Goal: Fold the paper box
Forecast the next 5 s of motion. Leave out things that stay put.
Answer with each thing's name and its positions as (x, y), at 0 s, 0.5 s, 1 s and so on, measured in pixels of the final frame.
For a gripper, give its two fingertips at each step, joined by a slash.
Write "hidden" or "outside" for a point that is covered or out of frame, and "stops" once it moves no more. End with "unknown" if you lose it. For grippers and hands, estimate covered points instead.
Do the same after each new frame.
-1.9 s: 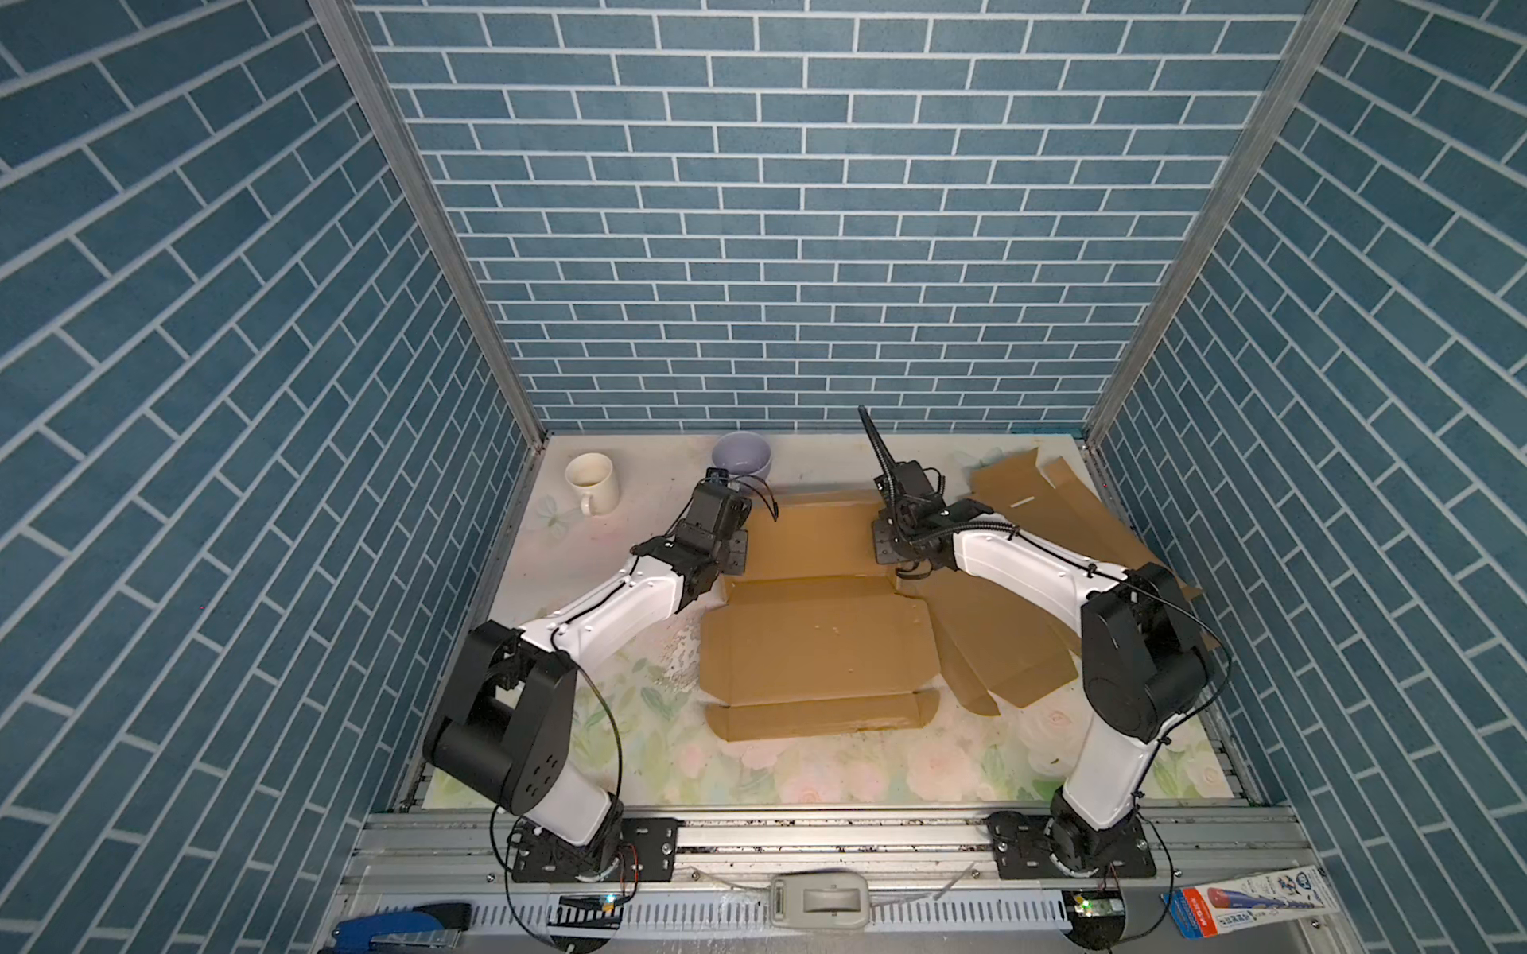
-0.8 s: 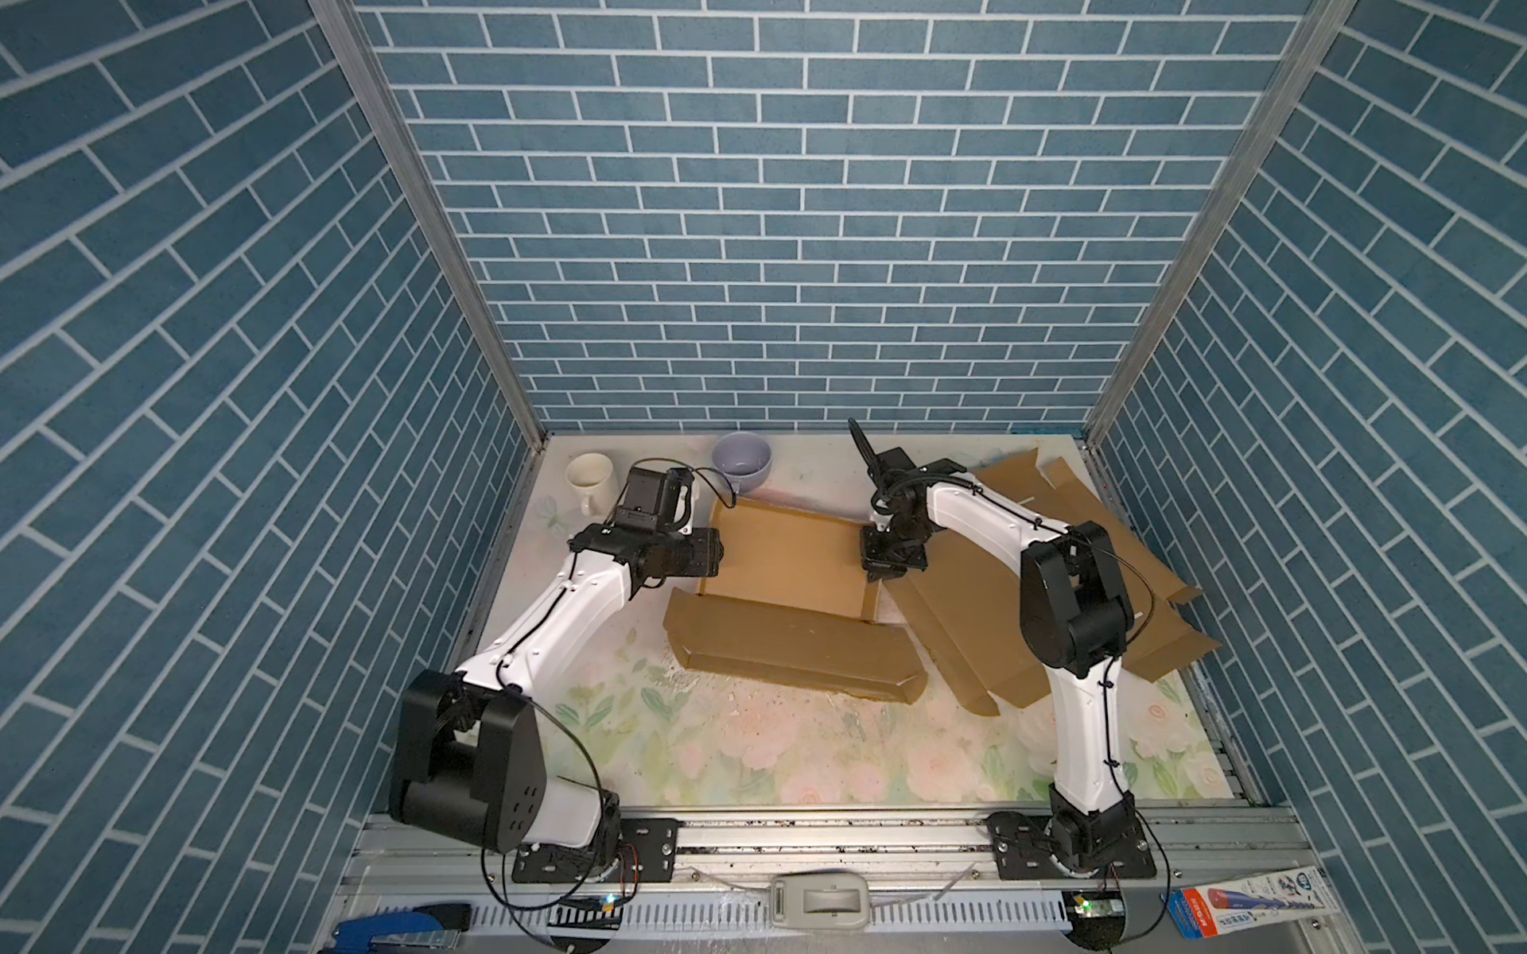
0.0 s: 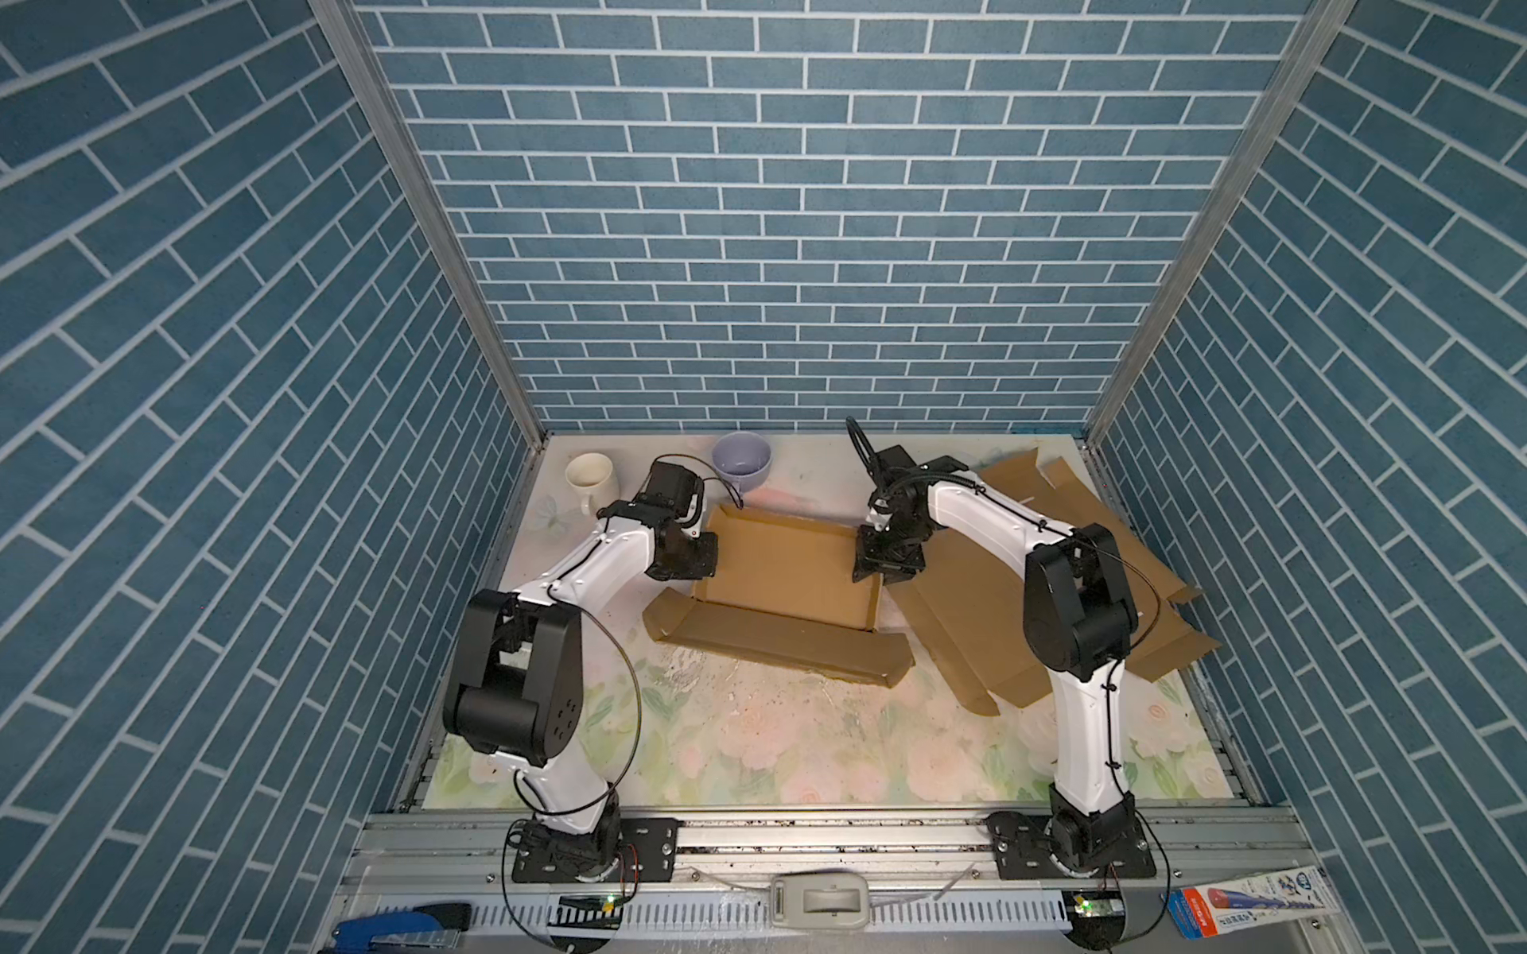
brown cardboard box: (783, 594) (778, 596) (778, 592) (778, 591) (778, 591) (773, 596) (767, 584) (761, 571) (760, 564) (773, 575) (780, 601)
robot's left gripper: (703, 568)/(706, 568) (702, 583)/(705, 583) (698, 572)/(711, 574) (698, 561)/(720, 565) (676, 498)/(706, 499) (640, 505)/(671, 504) (611, 489)/(649, 486) (610, 515)/(648, 511) (598, 519)/(635, 512) (598, 524)/(634, 516) (596, 534)/(632, 524)
robot's right gripper: (855, 577)/(880, 581) (858, 554)/(899, 553) (824, 547)/(862, 536) (812, 561)/(848, 544) (818, 560)/(844, 550) (835, 576)/(850, 575) (842, 595)/(849, 598) (823, 567)/(854, 573) (831, 569)/(840, 571) (861, 602)/(871, 612) (862, 568)/(890, 579)

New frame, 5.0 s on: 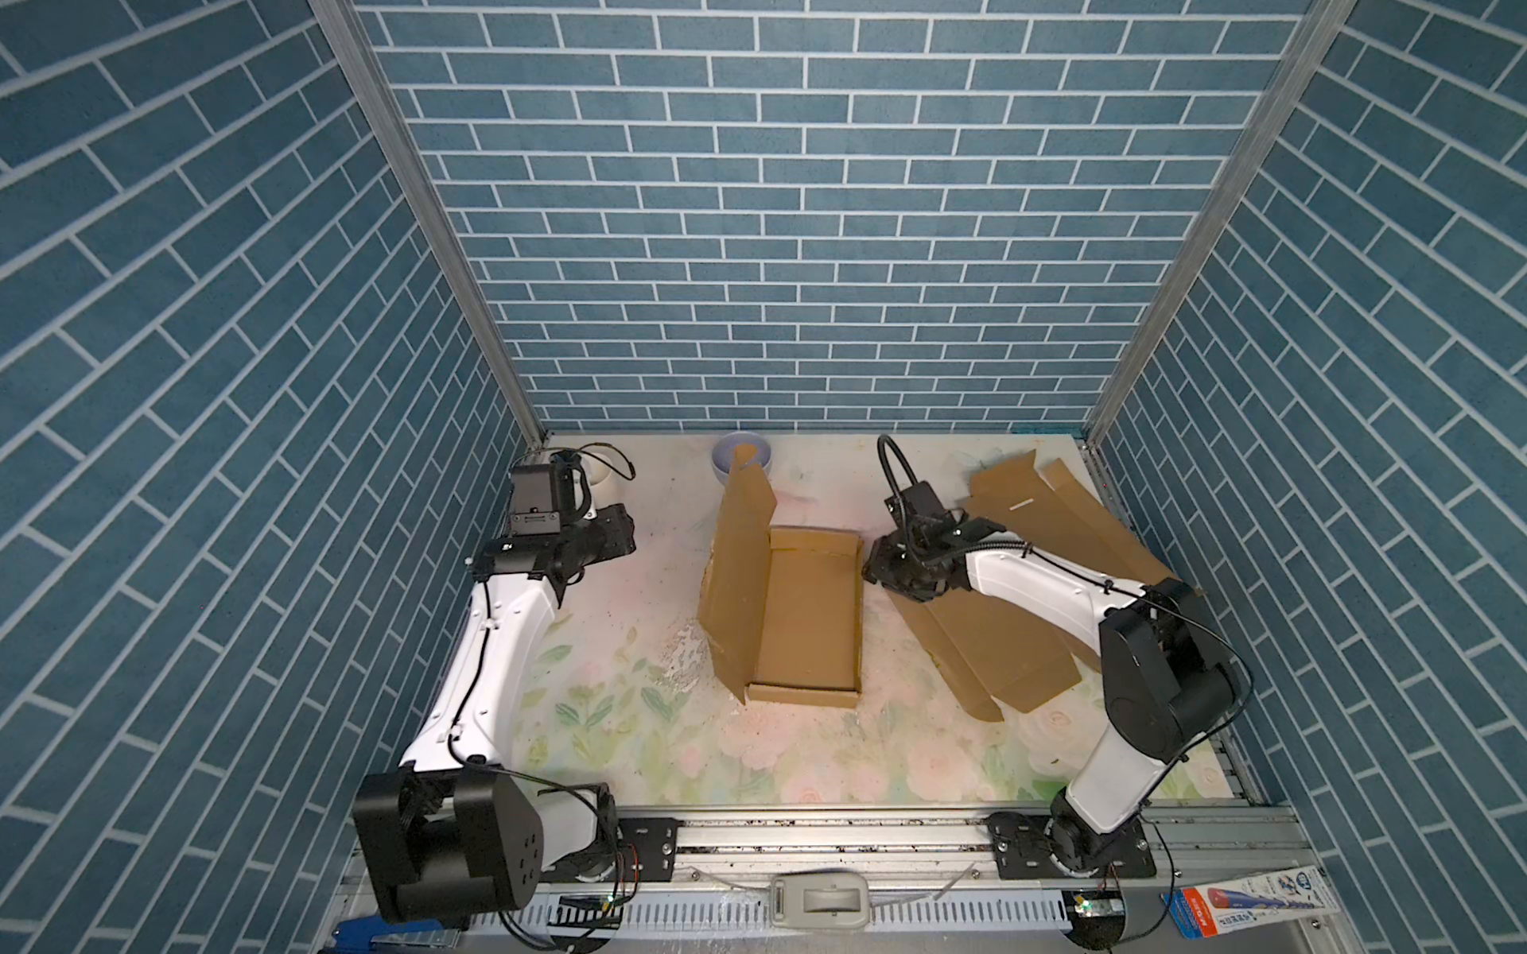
brown cardboard box: (780, 601) (780, 601) (753, 588) (746, 572) (787, 565) (787, 568) (785, 562) (785, 560) (783, 559) (792, 531) (804, 536)
robot's left gripper: (596, 534)/(632, 524) (603, 553)/(637, 541) (605, 555)/(638, 543) (596, 554)/(630, 543) (590, 545)/(626, 534) (608, 555)/(646, 546) (628, 559)/(665, 555) (648, 543)/(680, 542) (677, 537)/(685, 537) (697, 506)/(698, 506) (711, 513)/(712, 513)
robot's right gripper: (862, 568)/(890, 579) (821, 530)/(846, 514) (811, 552)/(823, 540) (836, 558)/(838, 557) (885, 596)/(887, 596) (875, 576)/(906, 582) (879, 514)/(911, 502) (868, 496)/(889, 480) (867, 493)/(872, 487) (884, 484)/(885, 483) (889, 485)/(890, 485)

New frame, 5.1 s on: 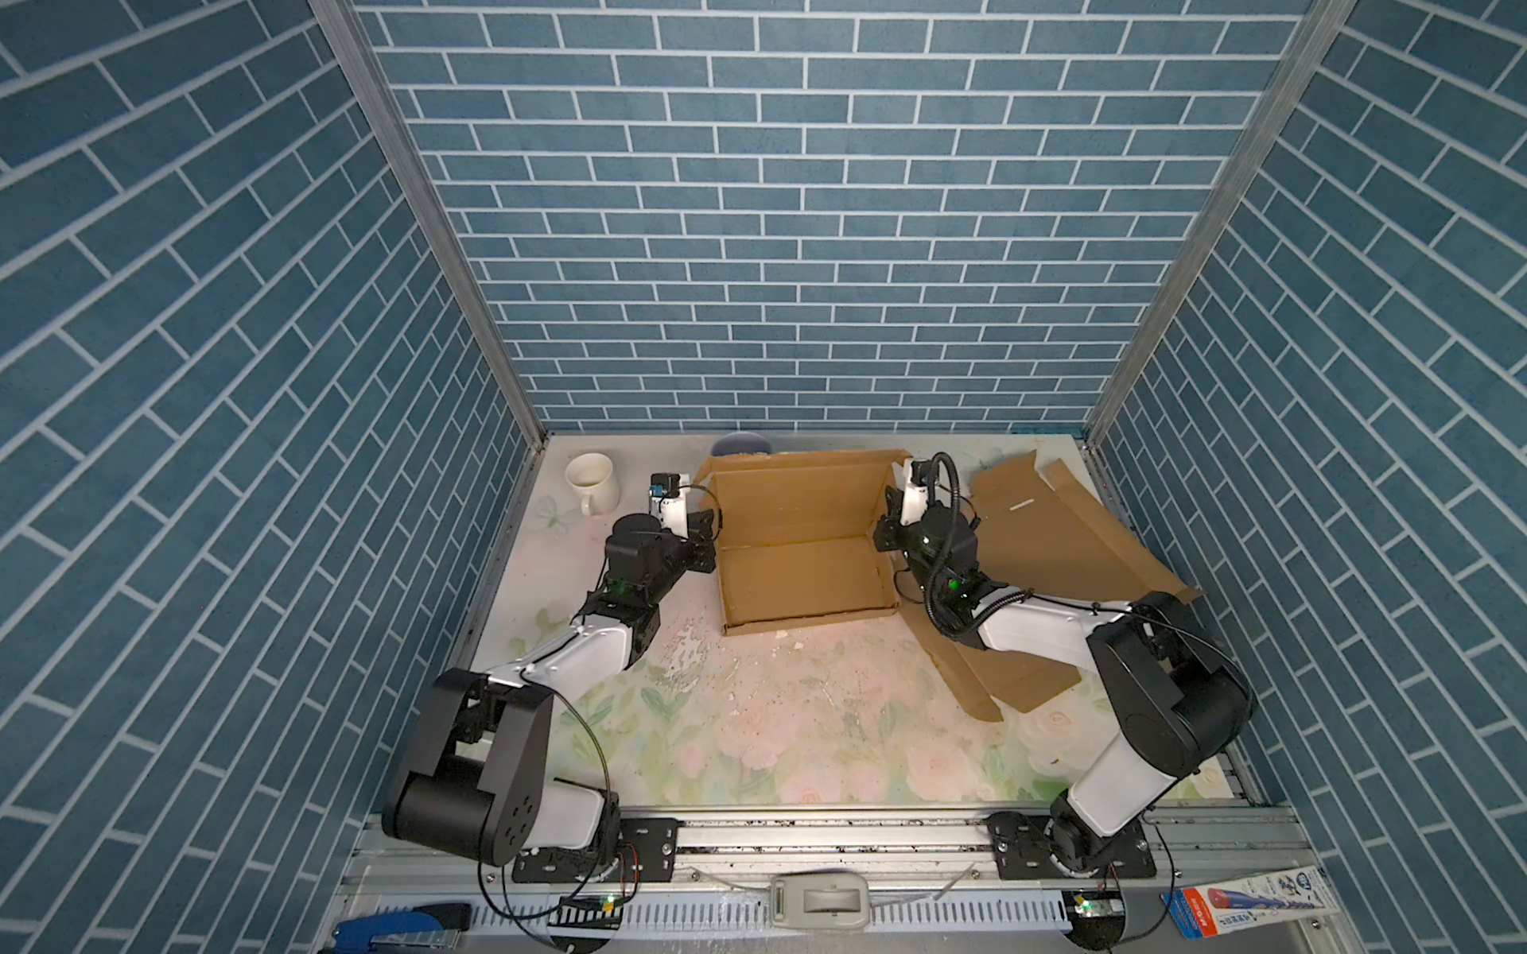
brown cardboard box: (806, 539) (816, 553) (824, 559) (826, 564) (829, 571) (833, 579) (835, 585) stops
robot's left gripper: (711, 513)/(712, 513) (717, 526)/(717, 526) (729, 535)/(730, 535) (743, 543)/(745, 543) (744, 559)/(744, 559) (742, 568)/(743, 568) (744, 578)/(745, 579) (742, 581)/(743, 581) (744, 581)/(744, 581) (743, 581)/(744, 581) (721, 587)/(738, 592)
robot's right gripper: (890, 488)/(891, 488) (897, 498)/(898, 498) (902, 509)/(903, 509) (905, 515)/(906, 516) (908, 527)/(909, 527) (907, 533)/(909, 533) (911, 556)/(922, 556) (934, 565)/(962, 555) (870, 525)/(889, 492) (827, 552)/(828, 537) (836, 580)/(837, 576)

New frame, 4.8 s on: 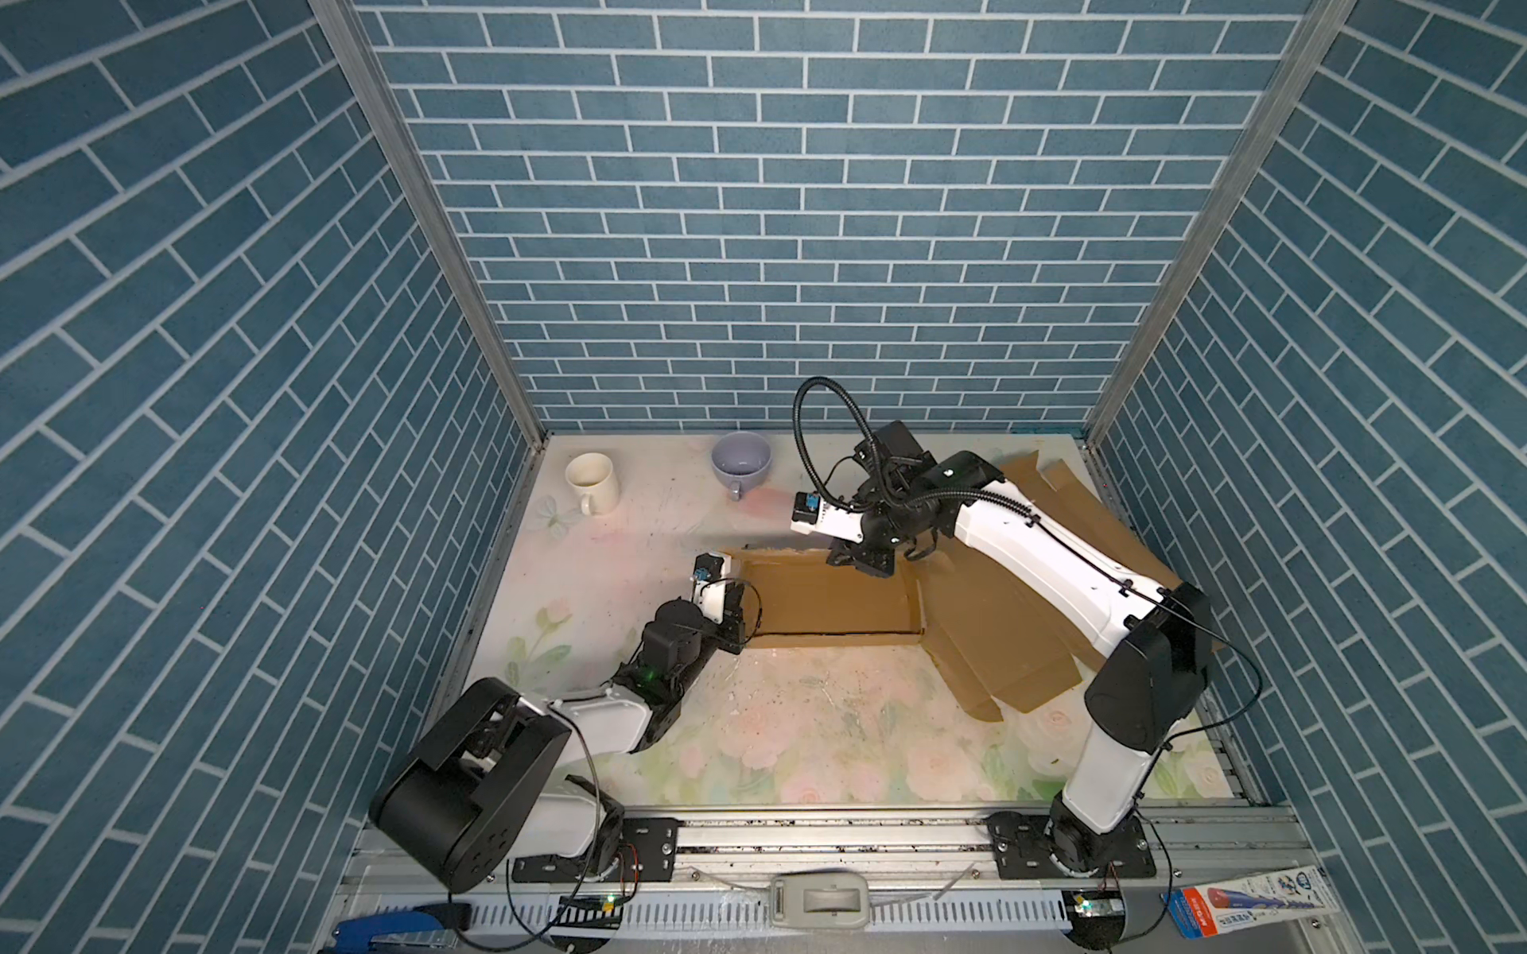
brown cardboard box: (828, 596) (840, 594) (835, 597) (833, 598) (834, 597) (835, 596) (835, 596) (830, 592) (823, 580) stops
robot's left gripper: (736, 586)/(743, 589) (679, 578)/(708, 581) (708, 550)/(740, 557) (771, 596)/(790, 599) (762, 588)/(785, 591) (726, 562)/(758, 556) (743, 574)/(768, 564) (738, 574)/(757, 564) (716, 563)/(740, 548) (742, 526)/(786, 562) (780, 574)/(794, 630)
robot's right gripper: (831, 564)/(832, 558) (836, 589)/(836, 584) (825, 642)/(829, 612) (815, 658)/(824, 628) (848, 599)/(868, 580) (948, 567)/(953, 568) (914, 583)/(937, 603) (887, 583)/(904, 600) (889, 574)/(899, 590) stops

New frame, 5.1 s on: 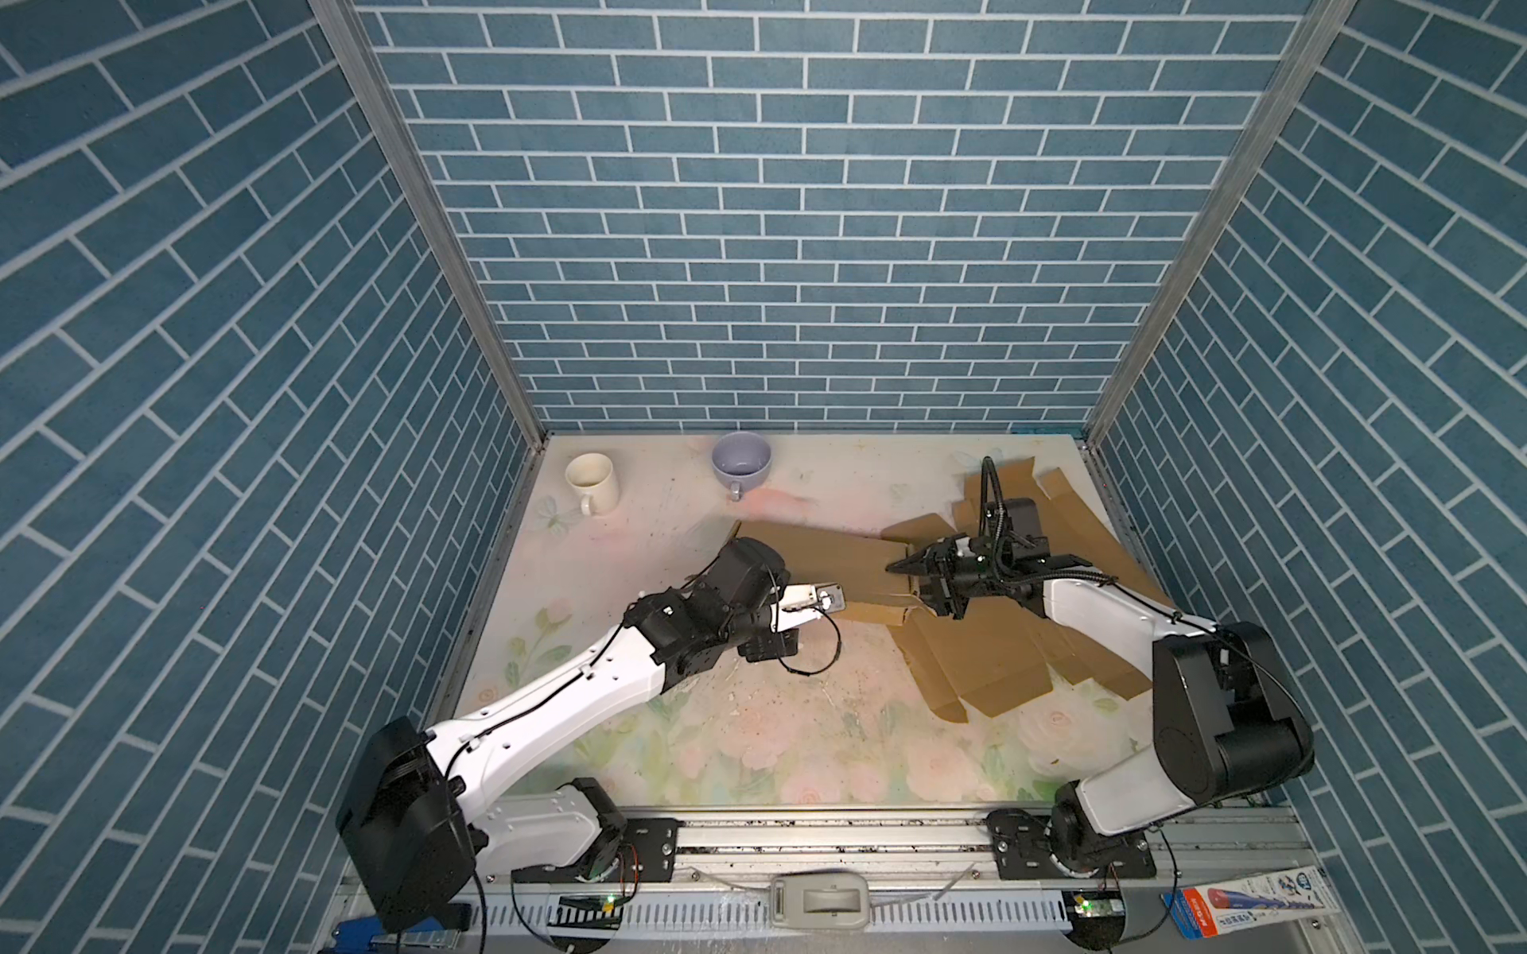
brown cardboard box: (814, 570) (806, 570) (794, 572) (771, 589) (773, 613) (773, 609) (773, 605) stops
robot's left gripper: (783, 573)/(794, 628) (781, 571)/(782, 613) (774, 575)/(773, 604) (753, 578)/(757, 608) (758, 605)/(762, 632) (760, 602)/(764, 627) (762, 595)/(767, 620) (765, 594)/(770, 618) (765, 594)/(770, 618) (766, 592)/(771, 616) (766, 575)/(775, 610)
robot's right gripper: (888, 570)/(894, 593) (877, 577)/(884, 600) (876, 567)/(883, 600) (920, 558)/(935, 584) (889, 586)/(917, 588) (860, 581)/(883, 579) (861, 574)/(880, 573) (879, 564)/(897, 557) (879, 566)/(880, 565) stops

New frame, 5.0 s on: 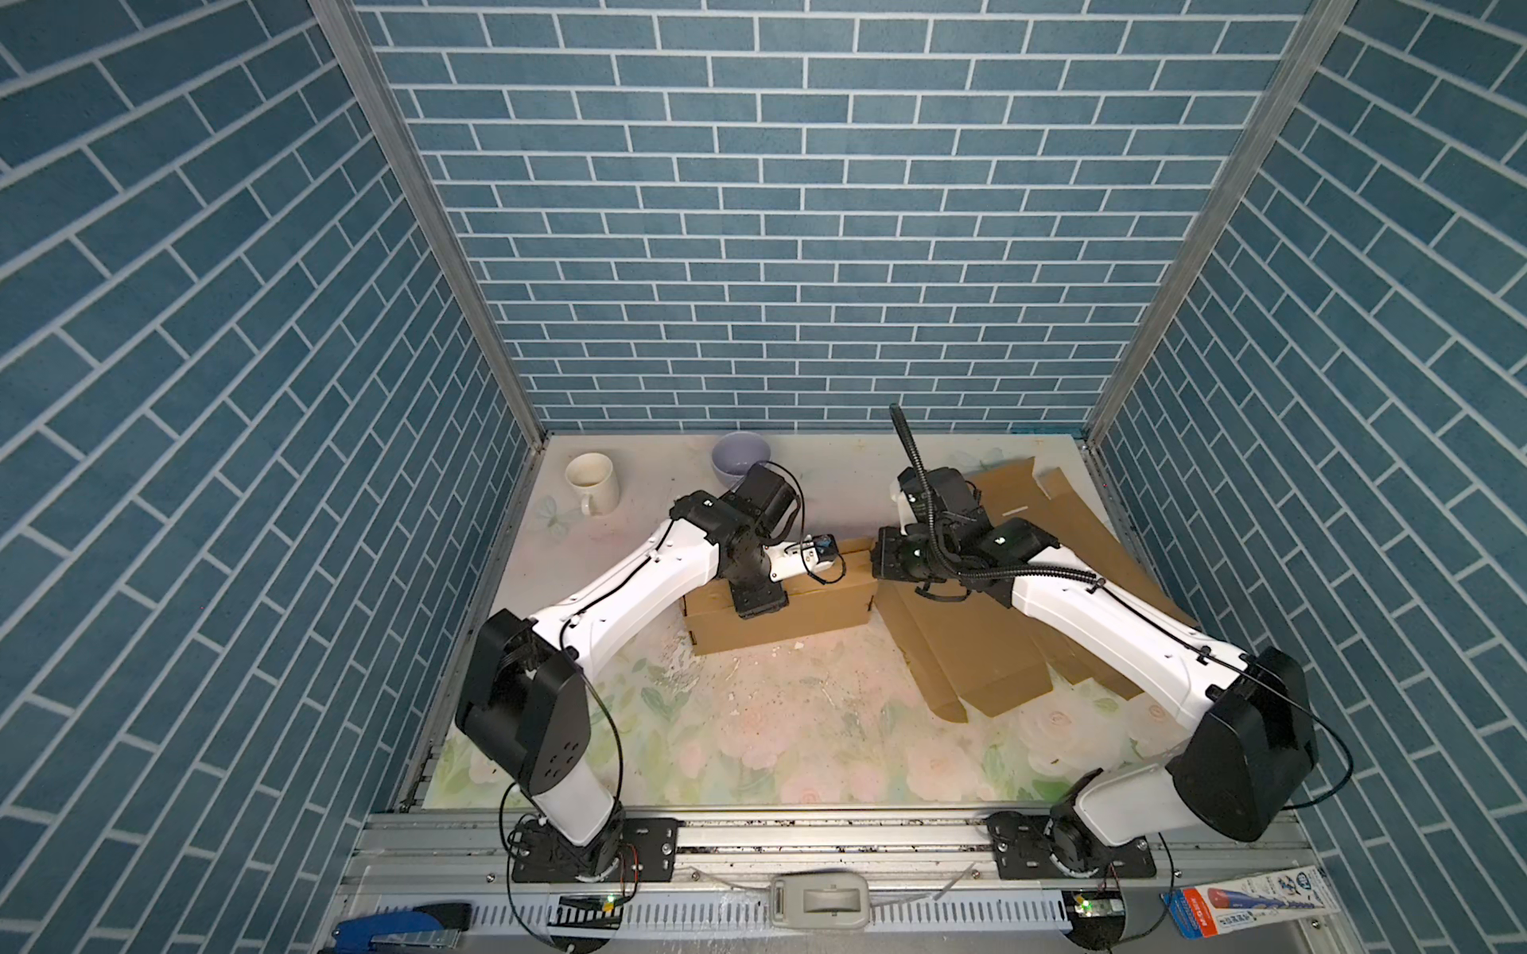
robot's left gripper: (766, 575)/(775, 610) (756, 542)/(773, 589) (671, 541)/(703, 566) (660, 558)/(689, 570) (652, 530)/(689, 549) (670, 525)/(692, 538) (683, 541)/(683, 541) (686, 544)/(686, 545) (684, 560)/(685, 560) stops

